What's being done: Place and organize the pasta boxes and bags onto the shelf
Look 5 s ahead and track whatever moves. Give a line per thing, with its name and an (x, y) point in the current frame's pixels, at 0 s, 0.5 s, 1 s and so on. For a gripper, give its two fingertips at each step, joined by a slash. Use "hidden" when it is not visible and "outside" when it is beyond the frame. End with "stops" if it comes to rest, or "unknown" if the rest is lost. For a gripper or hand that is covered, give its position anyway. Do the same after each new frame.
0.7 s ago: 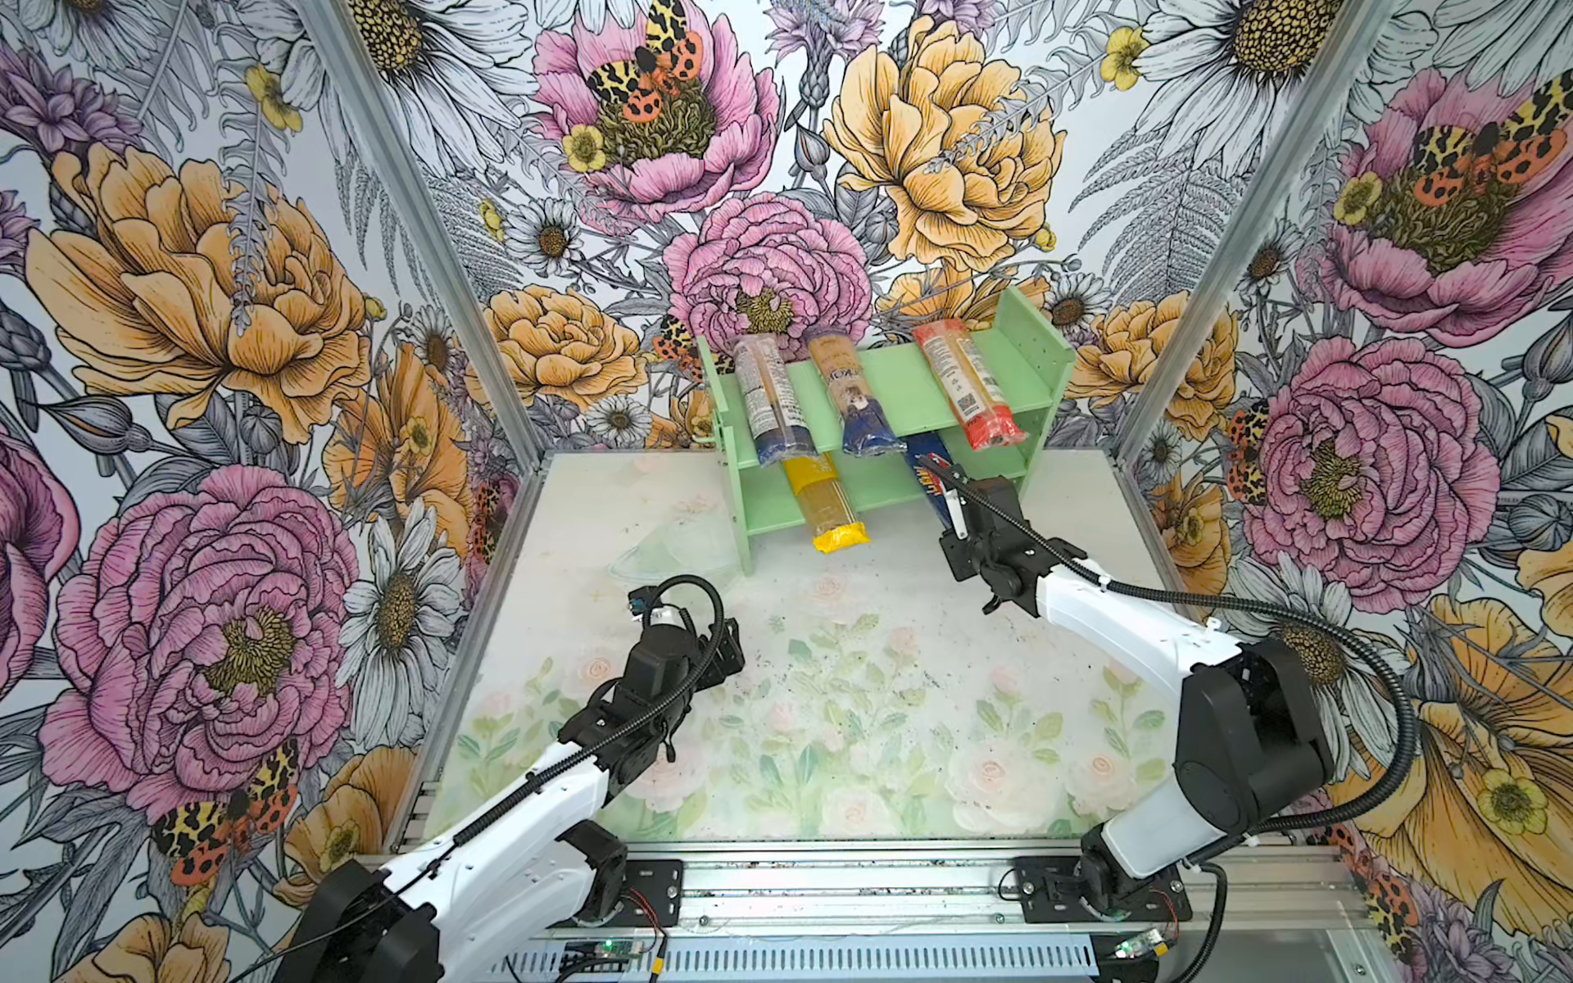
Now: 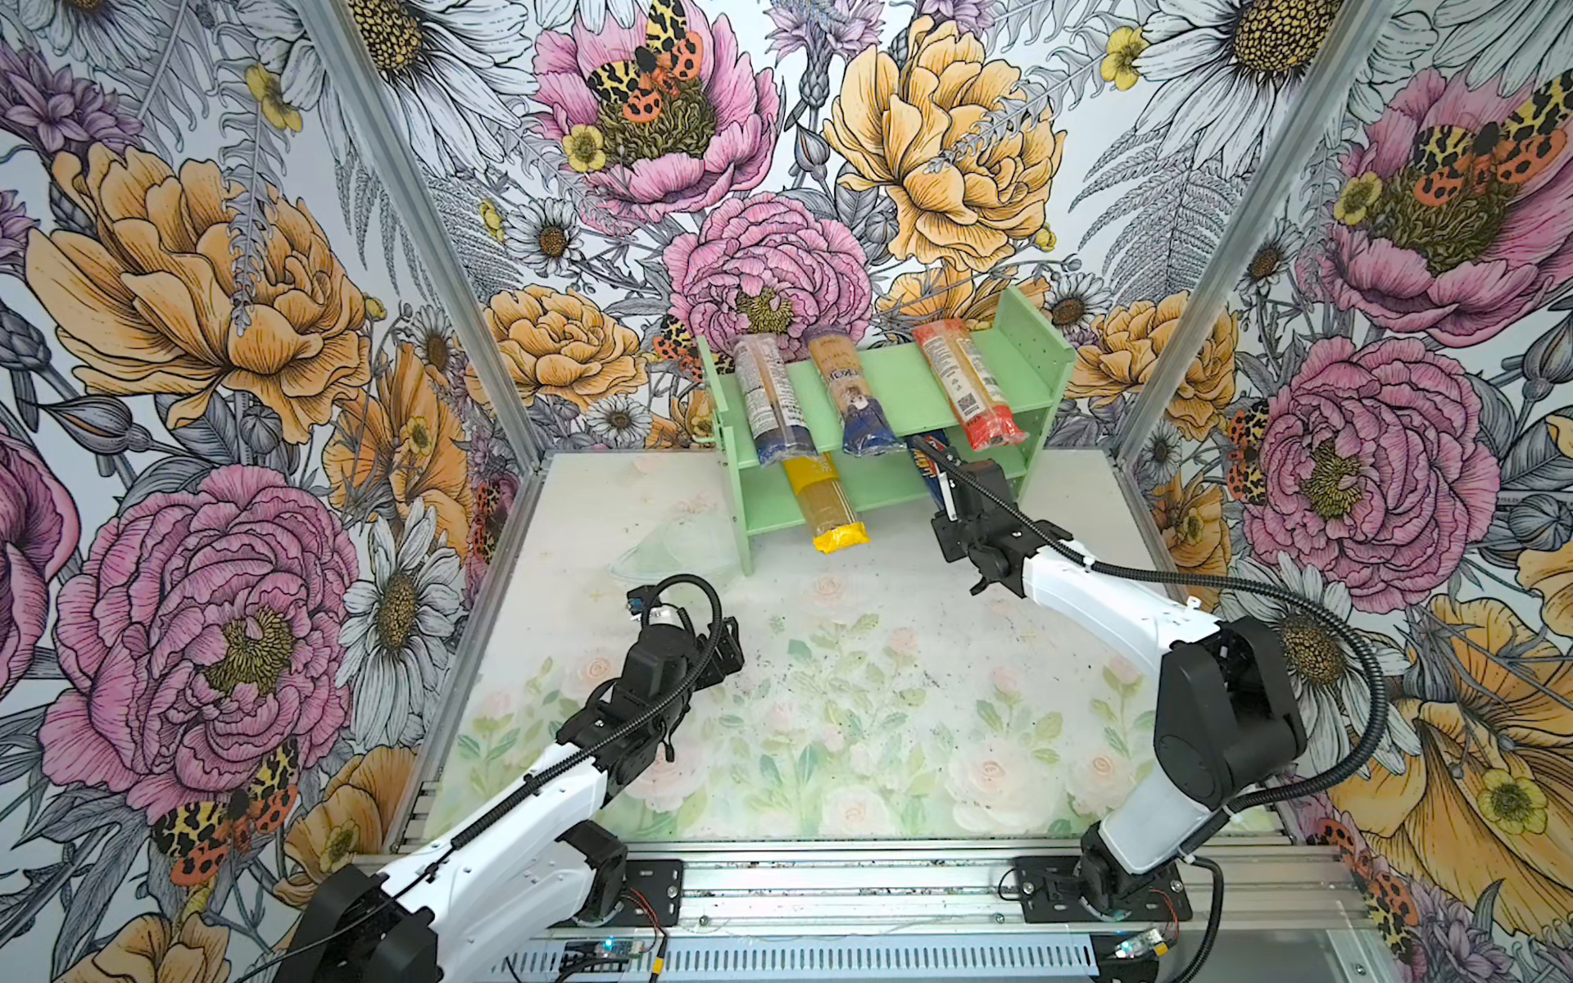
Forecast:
robot's left gripper: (678, 643)/(734, 623) (679, 643)/(734, 623) (678, 643)/(733, 622) (677, 642)/(732, 621) (676, 642)/(731, 621) (675, 641)/(730, 620) (675, 641)/(730, 620) (675, 641)/(730, 620) (675, 641)/(730, 620) (671, 637)/(728, 617) (666, 611)/(726, 595)
robot's right gripper: (950, 518)/(975, 509) (945, 510)/(970, 502) (934, 509)/(958, 502) (927, 501)/(951, 494) (927, 500)/(950, 494) (928, 500)/(951, 493) (926, 496)/(953, 489) (923, 486)/(957, 477) (929, 505)/(965, 492) (944, 533)/(981, 517) (999, 535)/(1036, 525)

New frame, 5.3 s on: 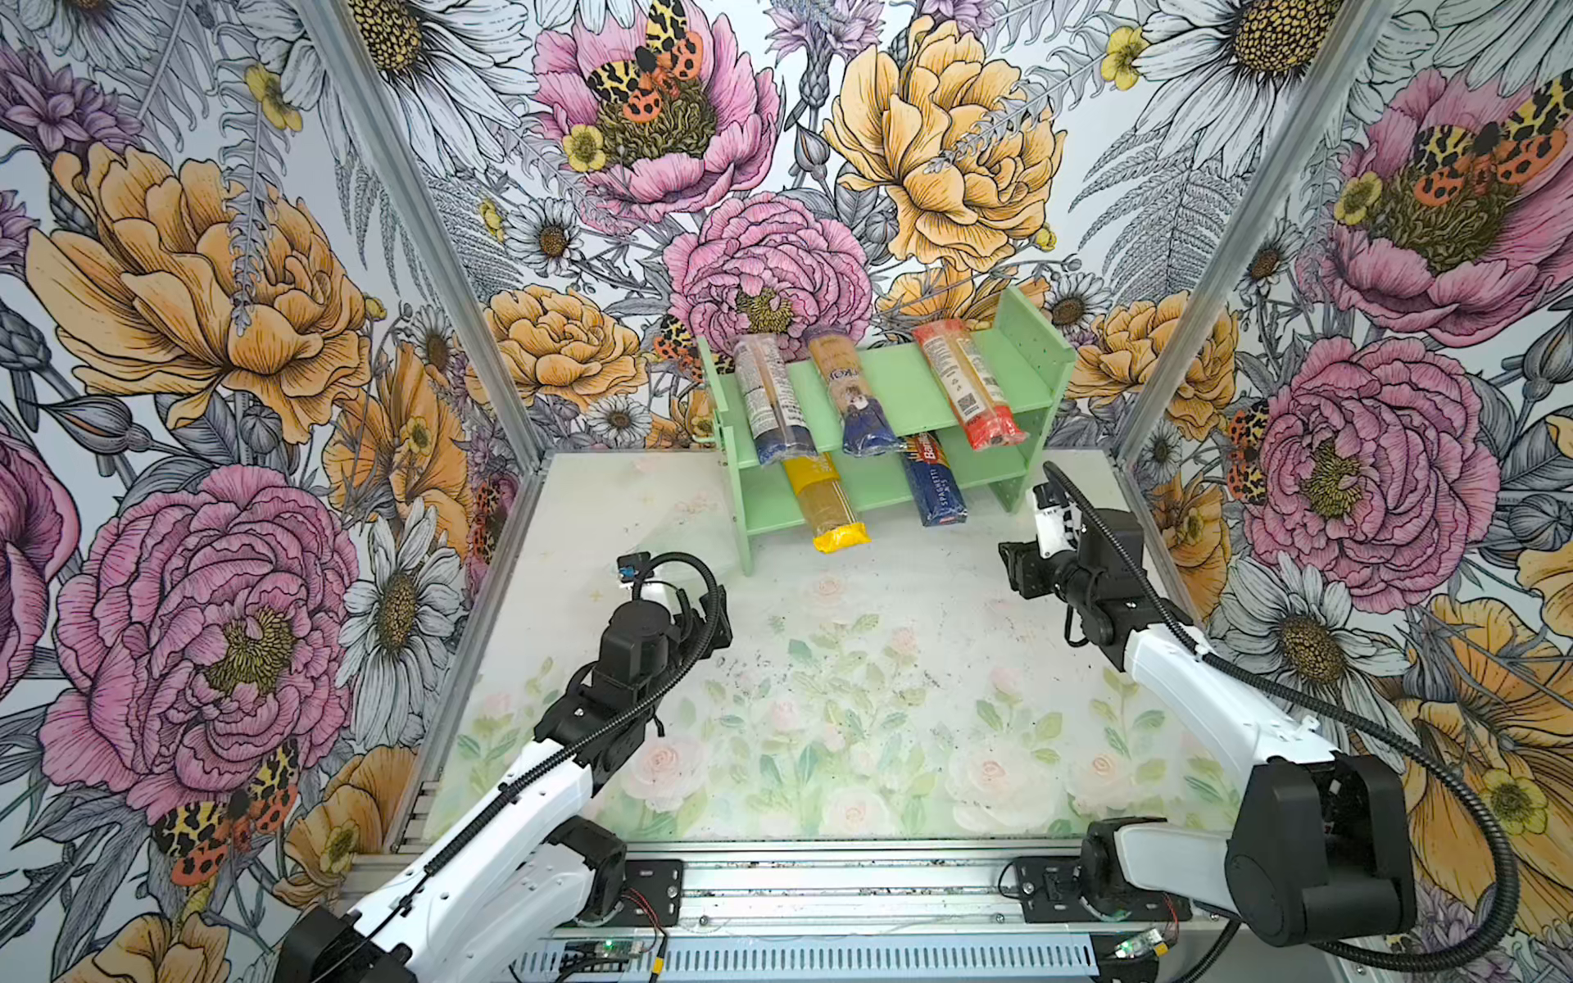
robot's left gripper: (659, 602)/(722, 591) (592, 586)/(661, 572) (557, 597)/(625, 578) (559, 600)/(624, 584) (576, 587)/(639, 576) (573, 580)/(637, 570) (576, 580)/(640, 572) (582, 585)/(644, 576) (580, 572)/(641, 563) (600, 568)/(660, 564) (602, 569)/(662, 567)
robot's right gripper: (1002, 547)/(1038, 539) (1006, 565)/(1041, 560) (1020, 569)/(1054, 567) (1022, 563)/(1057, 562) (1019, 576)/(1056, 575) (1020, 571)/(1060, 570) stops

